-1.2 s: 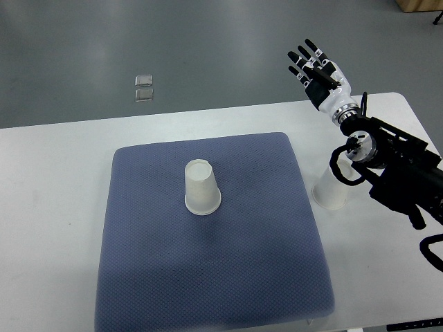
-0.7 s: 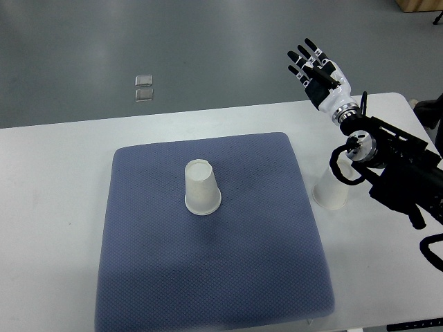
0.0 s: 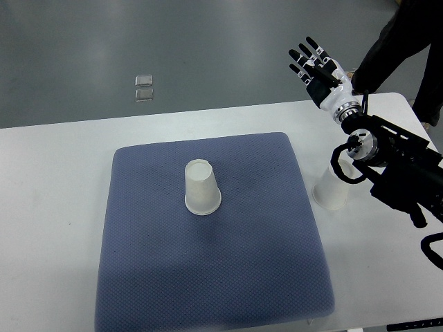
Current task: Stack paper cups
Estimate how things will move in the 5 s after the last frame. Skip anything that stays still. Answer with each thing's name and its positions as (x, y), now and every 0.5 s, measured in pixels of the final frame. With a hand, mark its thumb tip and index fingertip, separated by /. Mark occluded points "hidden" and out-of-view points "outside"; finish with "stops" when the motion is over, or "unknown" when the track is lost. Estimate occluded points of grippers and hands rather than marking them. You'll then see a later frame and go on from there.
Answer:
white paper cup: (334, 185) (334, 185) (334, 185) (334, 185) (334, 185) (334, 185) (334, 185) (333, 185) (333, 179) (321, 153) (293, 132)
five-fingered robot hand: (305, 64)/(308, 38) (300, 46)/(314, 24) (327, 60)/(334, 16) (339, 146)/(307, 105) (344, 175)/(303, 140) (348, 185)/(307, 155) (351, 196)/(309, 169) (345, 192)/(317, 175) (343, 183)/(319, 170) (331, 157)/(306, 144) (304, 134)/(276, 123)

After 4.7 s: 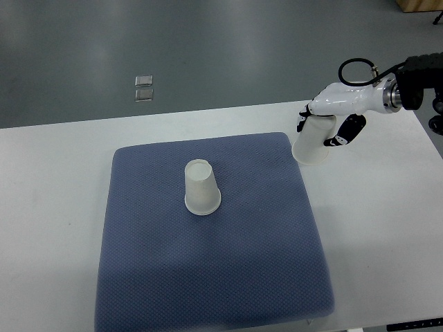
white paper cup: (314, 140) (278, 136) (246, 145) (214, 153) (201, 159) (202, 163) (200, 170) (201, 176) (201, 183) stops
five-fingered robot hand: (324, 143)/(298, 131) (289, 138)/(261, 128) (257, 146)/(227, 137) (224, 155)/(194, 147) (210, 160)/(181, 153) (216, 163)/(177, 150) (223, 145)/(180, 121) (232, 102)/(207, 69) (241, 59)/(233, 17) (280, 36)/(292, 6) (295, 41)/(308, 20)

